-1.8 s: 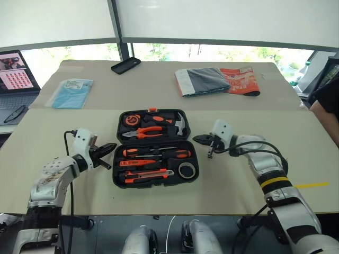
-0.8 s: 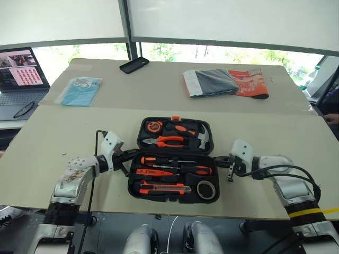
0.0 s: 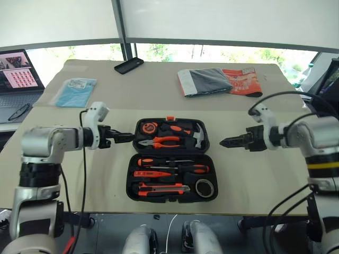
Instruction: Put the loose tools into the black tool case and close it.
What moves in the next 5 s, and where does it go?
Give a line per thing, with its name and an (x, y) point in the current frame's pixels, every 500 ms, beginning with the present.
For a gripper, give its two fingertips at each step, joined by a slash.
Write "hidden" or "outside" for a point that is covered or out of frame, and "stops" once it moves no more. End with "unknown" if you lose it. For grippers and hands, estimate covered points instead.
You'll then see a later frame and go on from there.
black tool case: (172, 160) (173, 161) (172, 160) (172, 157) (172, 154) (170, 152) (168, 153) (170, 153) (170, 152) (168, 145) (172, 165)
left gripper: (135, 135)/(135, 138) (147, 139)/(147, 141) (143, 139)/(143, 141) (127, 140)/(131, 145) (110, 142)/(120, 150) (100, 142)/(113, 151) (125, 138)/(128, 141) (139, 133)/(139, 135) (140, 133)/(140, 136) (133, 131)/(133, 133) (124, 151)/(129, 155)
right gripper: (220, 142)/(220, 144) (201, 141)/(202, 143) (201, 141)/(202, 143) (216, 142)/(212, 151) (230, 143)/(222, 158) (241, 141)/(228, 161) (210, 139)/(208, 144) (197, 137)/(197, 139) (198, 133)/(198, 135) (199, 127)/(199, 130) (210, 139)/(208, 143)

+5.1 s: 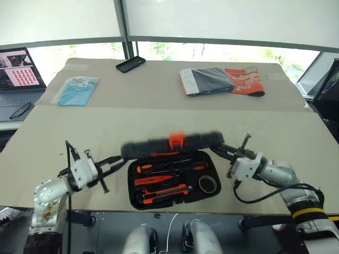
black tool case: (173, 170) (177, 176) (177, 176) (171, 167) (166, 157) stops
left gripper: (123, 157)/(128, 160) (125, 145)/(127, 148) (136, 142)/(137, 144) (144, 139)/(144, 141) (151, 137)/(151, 139) (164, 142)/(164, 144) (171, 144)/(171, 147) stops
right gripper: (213, 143)/(210, 147) (228, 184)/(226, 187) (220, 206)/(220, 207) (215, 185)/(214, 187) (209, 164)/(209, 166) (208, 159)/(208, 161) (197, 167)/(197, 168) (192, 170)/(192, 172) (187, 168)/(186, 170) (186, 168)/(186, 169) (184, 163)/(184, 165)

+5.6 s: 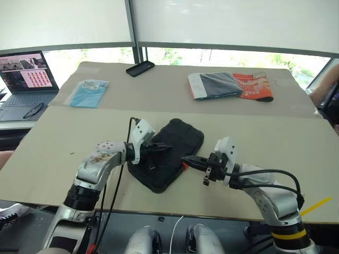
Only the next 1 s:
left gripper: (172, 146)/(172, 148) (131, 145)/(138, 156) (100, 144)/(112, 162)
right gripper: (181, 158)/(181, 159) (214, 152)/(208, 165) (239, 148)/(228, 170)

